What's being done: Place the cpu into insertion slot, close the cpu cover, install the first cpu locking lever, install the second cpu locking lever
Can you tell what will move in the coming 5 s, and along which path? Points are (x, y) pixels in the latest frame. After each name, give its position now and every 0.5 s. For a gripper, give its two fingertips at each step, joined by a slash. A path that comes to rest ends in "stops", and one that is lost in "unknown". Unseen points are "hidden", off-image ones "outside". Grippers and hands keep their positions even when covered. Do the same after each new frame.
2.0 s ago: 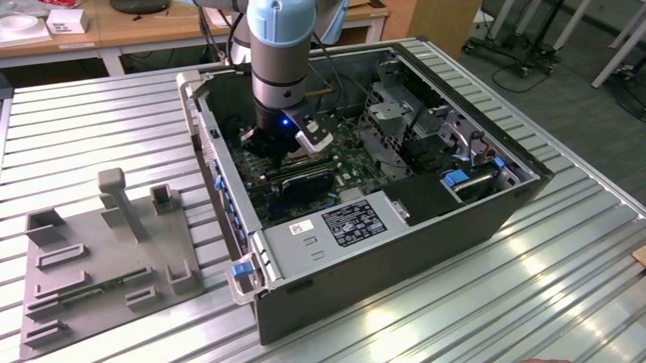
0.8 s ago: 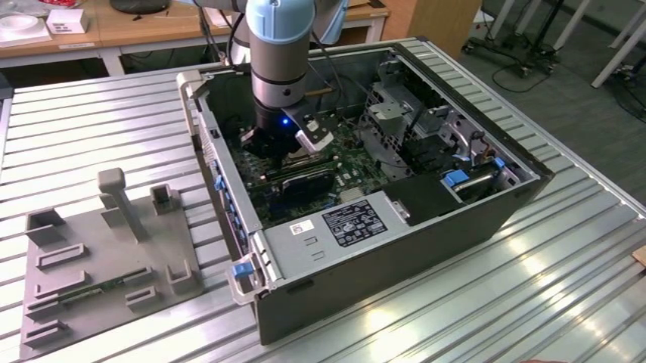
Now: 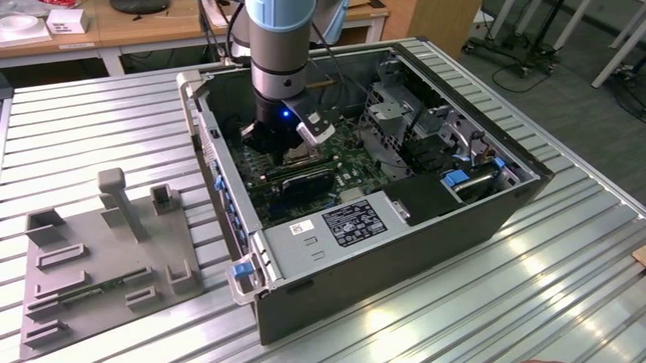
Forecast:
gripper: (280, 166)/(280, 166) (280, 162)/(280, 162) (280, 158)/(280, 158) (280, 157)/(280, 157) (286, 155)/(286, 155) (293, 153)/(292, 153) (296, 151)/(295, 151) (296, 148)/(296, 149) (296, 147)/(296, 147) stops

